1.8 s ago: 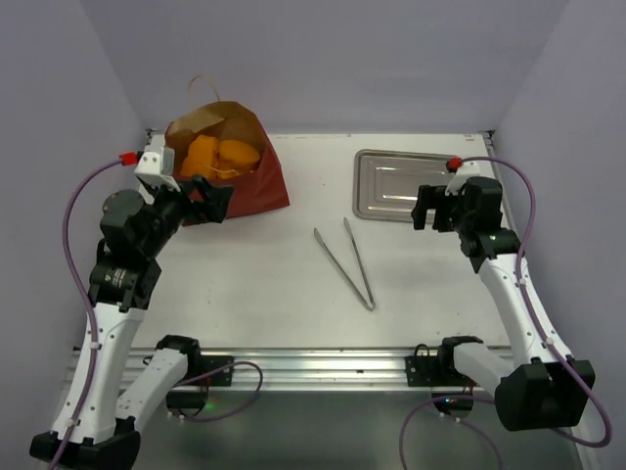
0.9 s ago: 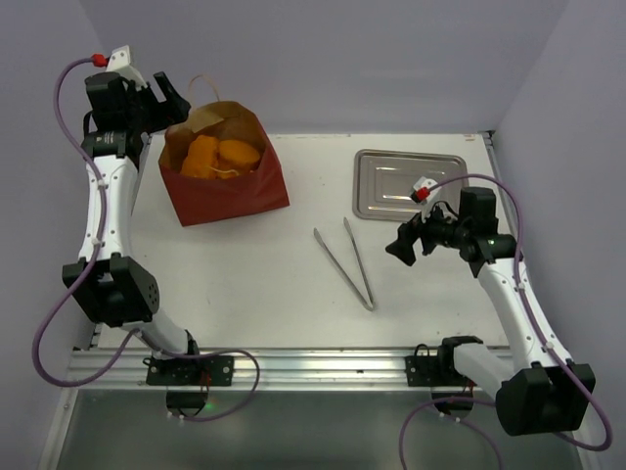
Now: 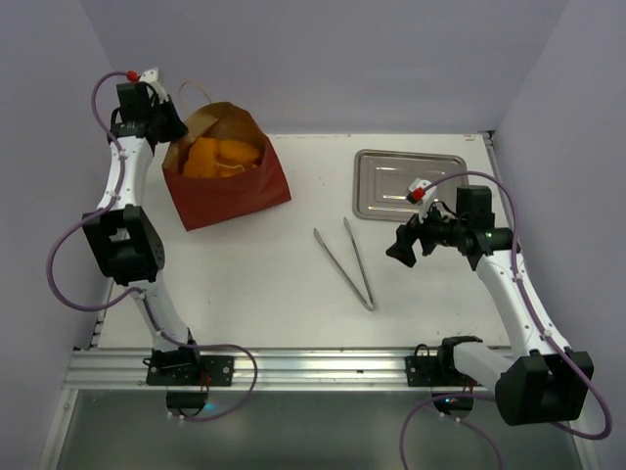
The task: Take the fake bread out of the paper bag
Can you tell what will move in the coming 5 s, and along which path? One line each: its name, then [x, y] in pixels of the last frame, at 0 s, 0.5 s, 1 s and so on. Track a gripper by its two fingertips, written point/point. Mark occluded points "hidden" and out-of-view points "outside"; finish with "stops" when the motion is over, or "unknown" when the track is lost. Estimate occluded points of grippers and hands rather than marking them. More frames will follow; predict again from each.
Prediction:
red paper bag: [225, 168] [236, 186] [236, 187] [237, 188] [237, 188] [236, 186] [224, 188] [217, 190] [219, 192] [221, 194] [223, 196]
metal tongs: [350, 265] [350, 265] [350, 265] [350, 265] [350, 265] [350, 265] [350, 265] [350, 265] [350, 265] [354, 262] [358, 246]
smooth oval bread loaf: [228, 168] [241, 189] [242, 189] [242, 189] [242, 189] [243, 188] [228, 186] [218, 185] [221, 187] [223, 190] [225, 193]
long ridged baguette: [202, 163] [215, 192] [215, 191] [214, 190] [214, 190] [215, 190] [220, 208] [225, 221] [227, 223] [228, 226] [229, 229]
thick rounded bread chunk: [239, 155] [241, 170] [241, 172] [241, 172] [241, 172] [242, 169] [243, 183] [245, 195] [248, 198] [250, 200] [252, 203]
robot's left gripper: [187, 128]/[187, 128] [191, 160]/[191, 160] [189, 164]/[203, 159] [179, 150]/[200, 143] [193, 150]/[204, 148] [201, 143]/[201, 143] [197, 132]/[197, 132] [201, 146]/[201, 146] [203, 153]/[203, 153] [204, 157]/[204, 157] [206, 162]/[206, 162]
robot's right gripper: [387, 252]/[405, 229] [387, 251]/[406, 228] [387, 251]/[406, 228] [387, 251]/[405, 229] [386, 252]/[405, 229] [374, 263]/[384, 240] [345, 270]/[367, 247] [346, 278]/[368, 257] [347, 287]/[369, 267] [350, 275]/[357, 269] [366, 257]/[366, 256]

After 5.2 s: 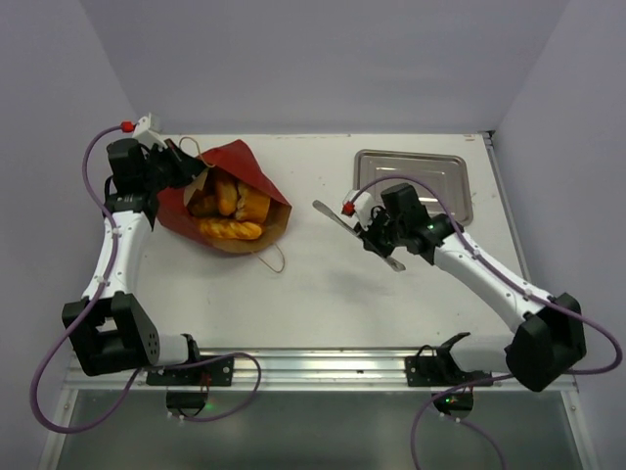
red paper bag: [223, 197] [224, 199] [224, 201] [224, 206] [225, 212] [227, 214] [228, 217] stops
metal tongs: [358, 235] [347, 233] [305, 234] [279, 228] [262, 226] [258, 231] [259, 233] [261, 235] [262, 236] [263, 238] [265, 242]
smooth oval bread loaf: [225, 194] [226, 195] [227, 197] [228, 202] [230, 208] [233, 211] [234, 213] stops
long ridged baguette: [229, 229] [230, 230] [230, 232] [232, 237] [234, 243] [236, 246] [238, 250] [240, 251] stops
thick rounded bread chunk: [252, 204] [253, 205] [254, 207] [255, 211] [256, 215] [257, 218] [258, 221] hidden hidden hidden hidden
robot's left gripper: [206, 163]/[206, 163] [206, 164]/[206, 164] [207, 166]/[207, 166] [208, 170]/[208, 170] [209, 178]/[209, 178] [212, 181]/[212, 181] [211, 184]/[211, 184] [214, 185]/[214, 185] stops
robot's right gripper: [365, 247]/[366, 245] [351, 243]/[355, 233] [309, 242]/[311, 232] [273, 233]/[278, 224] [260, 232]/[267, 225] [256, 238]/[266, 229] [258, 239]/[268, 229] [260, 244]/[271, 233] [263, 241]/[275, 230] [264, 252]/[273, 242] [269, 247]/[270, 246]

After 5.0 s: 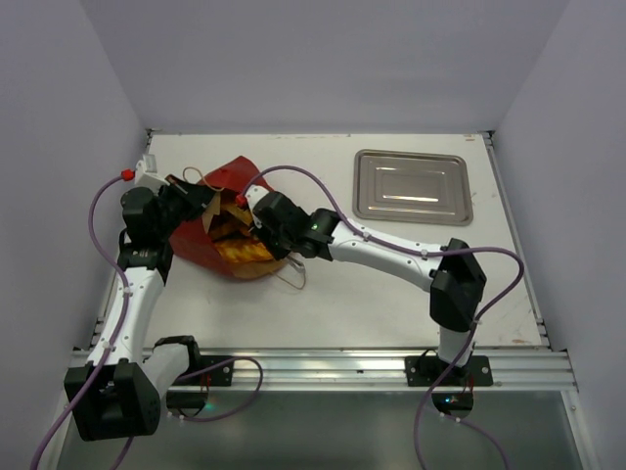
metal tongs: [265, 242] [268, 231] [283, 245] [330, 251] [363, 242] [390, 218] [449, 205] [467, 210] [463, 216] [462, 217] [464, 210]
smooth oval bread loaf: [238, 214] [239, 210] [240, 219] [269, 221] [303, 208] [340, 176] [430, 166] [459, 179] [455, 182] [453, 183] [450, 184]
robot's right gripper: [270, 246]/[271, 245] [271, 237]/[272, 236] [289, 250]/[290, 248] [335, 252]/[336, 249] [368, 264]/[369, 262] [391, 234]/[392, 232] [452, 210]/[455, 209] [464, 216]/[466, 216] [460, 223]/[462, 223] [455, 223]/[465, 223] [457, 216]/[468, 216]

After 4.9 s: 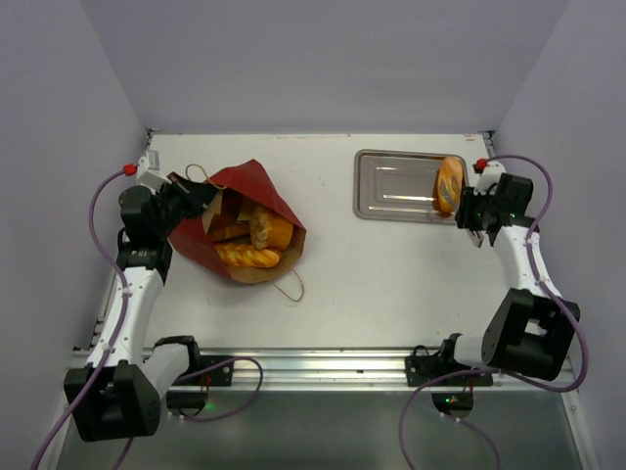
metal tongs: [468, 209] [441, 215] [363, 258] [317, 263] [294, 248] [285, 260] [283, 262] stops
robot's right gripper: [457, 217]/[468, 217] [441, 223]/[450, 219] [372, 266]/[373, 253] [329, 268]/[329, 255] [308, 257]/[306, 243] [320, 268]/[319, 255] [317, 268]/[316, 254] [313, 272]/[313, 259] [314, 273]/[313, 259] [316, 277]/[316, 262] [318, 277]/[318, 262]

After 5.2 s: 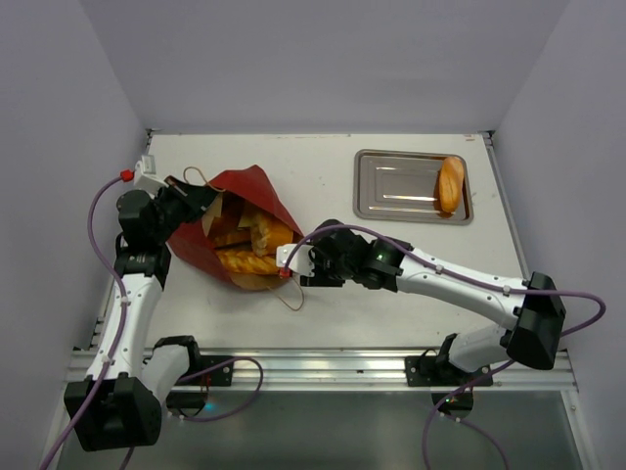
red paper bag: [235, 228] [235, 228] [236, 228] [237, 229] [237, 230] [233, 228] [231, 225] [230, 221] [226, 215] [224, 216] [227, 221]
metal tongs: [281, 265] [280, 266] [280, 266] [283, 265] [287, 260] [297, 247] [313, 233] [339, 222] [364, 228] [390, 216] [421, 203]
long ridged baguette: [247, 261] [248, 262] [249, 262] [251, 262] [252, 257] [253, 243] [251, 226] [256, 209] [277, 204] [311, 177] [364, 158]
thick rounded bread chunk: [272, 234] [272, 234] [273, 234] [273, 233] [272, 230] [269, 231] [267, 239] [264, 234] [257, 229] stops
robot's left gripper: [218, 188]/[218, 188] [218, 188]/[218, 188] [218, 188]/[218, 188] [219, 190]/[219, 190] [217, 190]/[217, 190] [210, 181]/[210, 181] [206, 179]/[206, 179] [204, 175]/[204, 175] [197, 166]/[197, 166] [195, 167]/[195, 167] [202, 180]/[202, 180]
robot's right gripper: [320, 275]/[320, 260] [319, 278]/[320, 263] [321, 276]/[322, 260] [321, 271]/[321, 268] [318, 264]/[318, 261] [318, 249]/[319, 244] [321, 242]/[322, 237] [351, 231]/[353, 226] [378, 239]/[380, 234] [398, 230]/[402, 225] [430, 211]/[434, 208]

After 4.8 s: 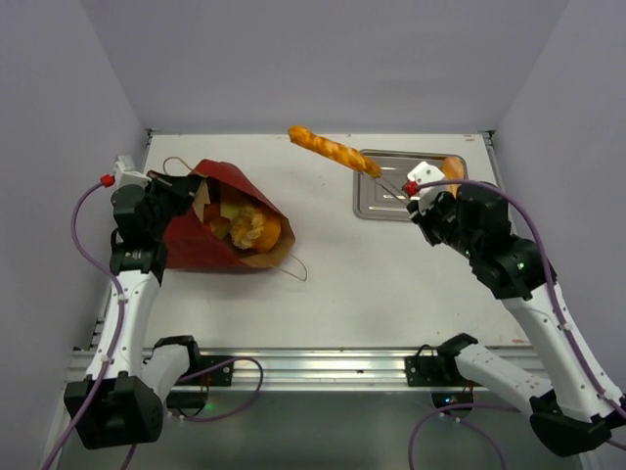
metal tongs: [407, 201] [438, 206] [443, 211] [440, 218] [434, 227] [414, 229] [388, 232] [315, 263] [286, 254] [278, 250] [272, 250]
long ridged baguette: [335, 151] [400, 168] [416, 171] [415, 175] [412, 182] stops
thick rounded bread chunk: [255, 228] [260, 232] [262, 234] stops
robot's left gripper: [200, 176]/[200, 176] [207, 185]/[207, 185] [210, 188]/[210, 188] [210, 189]/[210, 189] [210, 189]/[210, 189] [210, 189]/[210, 189] [214, 191]/[214, 191] stops
robot's right gripper: [413, 213]/[418, 209] [446, 220]/[450, 218] [450, 225]/[454, 224] [446, 233]/[451, 231] [438, 240]/[452, 234] [433, 241]/[446, 234] [392, 242]/[396, 231] [331, 266]/[329, 253] [309, 250]/[306, 235] stops

